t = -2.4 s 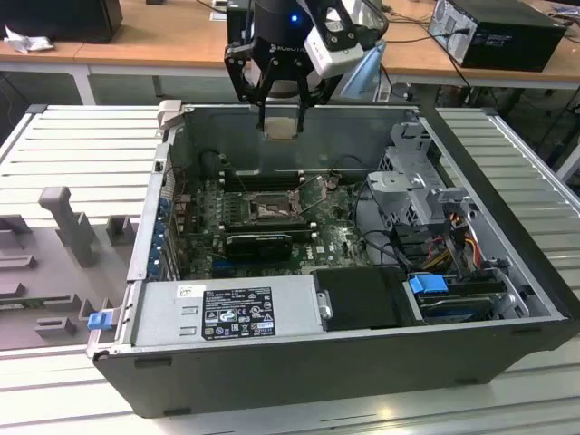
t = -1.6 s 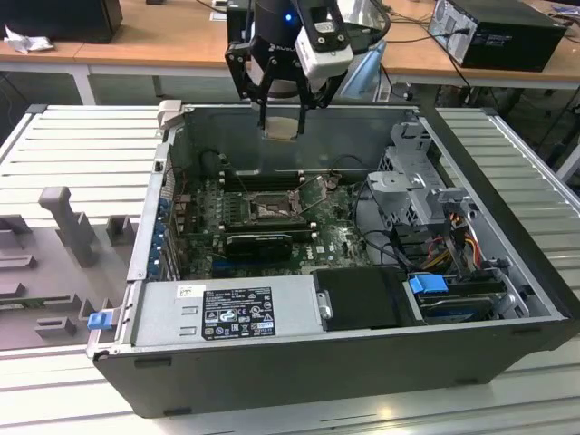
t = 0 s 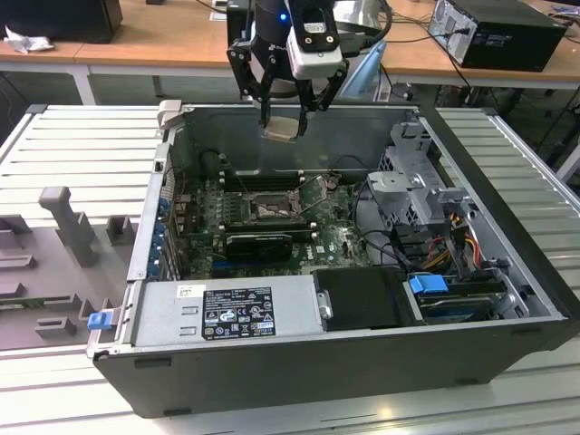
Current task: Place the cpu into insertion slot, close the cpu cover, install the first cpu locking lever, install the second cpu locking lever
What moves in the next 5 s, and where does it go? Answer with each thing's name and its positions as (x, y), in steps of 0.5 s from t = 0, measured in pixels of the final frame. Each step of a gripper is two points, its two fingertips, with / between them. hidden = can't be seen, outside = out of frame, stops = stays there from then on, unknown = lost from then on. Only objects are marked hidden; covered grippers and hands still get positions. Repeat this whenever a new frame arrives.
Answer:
gripper: (298, 144)/(267, 137) (299, 144)/(268, 136) (299, 145)/(269, 136) (300, 146)/(271, 135) (300, 148)/(273, 135) (300, 150)/(277, 135) (300, 152)/(279, 135) (299, 153)/(281, 135) (298, 154)/(283, 136) (297, 156)/(286, 136) (296, 158)/(289, 138)

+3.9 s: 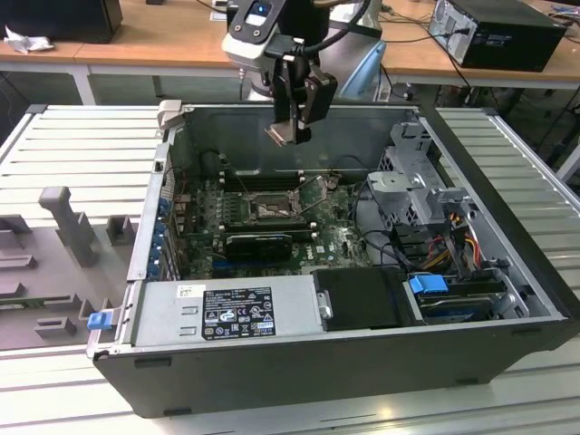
silver CPU chip: (286, 132) (288, 133) (289, 136) (290, 140) (289, 149) (289, 155) (288, 157) (287, 160) (287, 163) (285, 166) (284, 169)
gripper: (299, 154)/(282, 136) (297, 155)/(285, 136) (295, 157)/(288, 137) (295, 165)/(288, 145) (293, 175)/(287, 155) (292, 177)/(287, 157) (291, 180)/(287, 160) (290, 183)/(286, 163) (290, 187)/(286, 166) (290, 189)/(285, 169) (288, 193)/(284, 173)

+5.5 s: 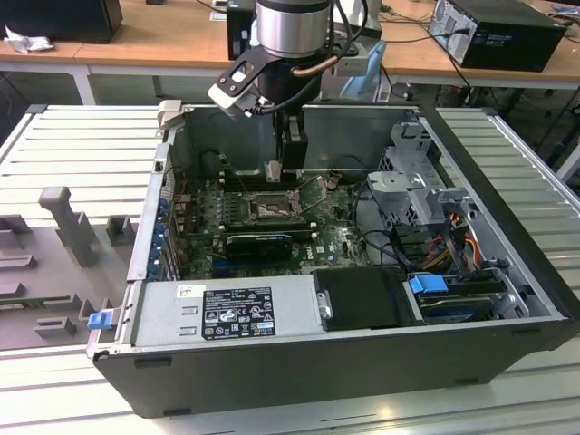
silver CPU chip: (283, 171) (282, 174) (282, 177) (281, 184) (278, 189) (274, 193) (273, 194) (273, 196) (273, 198) stops
gripper: (287, 194)/(282, 174) (286, 195)/(282, 175) (285, 199)/(281, 179) (285, 207)/(281, 187) (282, 211)/(278, 191) (277, 214)/(273, 194) (277, 214)/(273, 194) (275, 215)/(272, 196) (275, 216)/(272, 197) (274, 220)/(271, 201) (273, 221)/(271, 202)

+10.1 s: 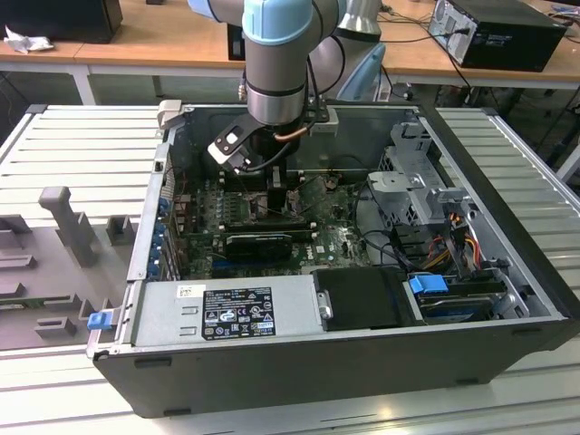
gripper: (273, 223)/(272, 202) (273, 220)/(272, 204) (273, 215)/(273, 212) (273, 212)/(273, 212) (273, 209)/(273, 209) (273, 207)/(273, 207) (273, 203)/(273, 203) (274, 196)/(274, 196) (274, 187)/(274, 187) (275, 182)/(275, 182) (277, 181)/(277, 181)

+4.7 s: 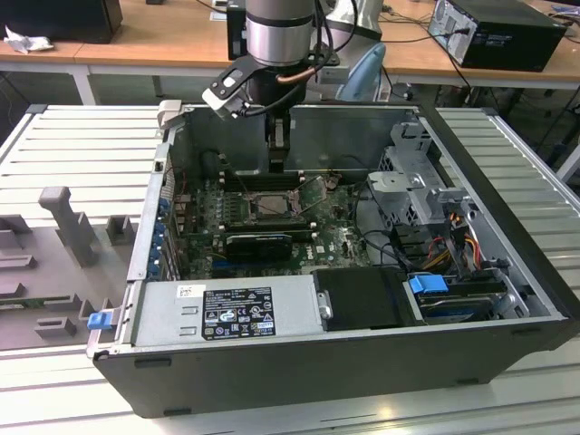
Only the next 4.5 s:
gripper: (275, 181)/(275, 181) (283, 181)/(283, 181) (299, 185)/(299, 185) (311, 188)/(311, 188) (320, 190)/(320, 189) (326, 190)/(326, 190) (335, 192)/(335, 191) (338, 194)/(338, 193) (337, 197)/(336, 197) (329, 197)/(329, 197)

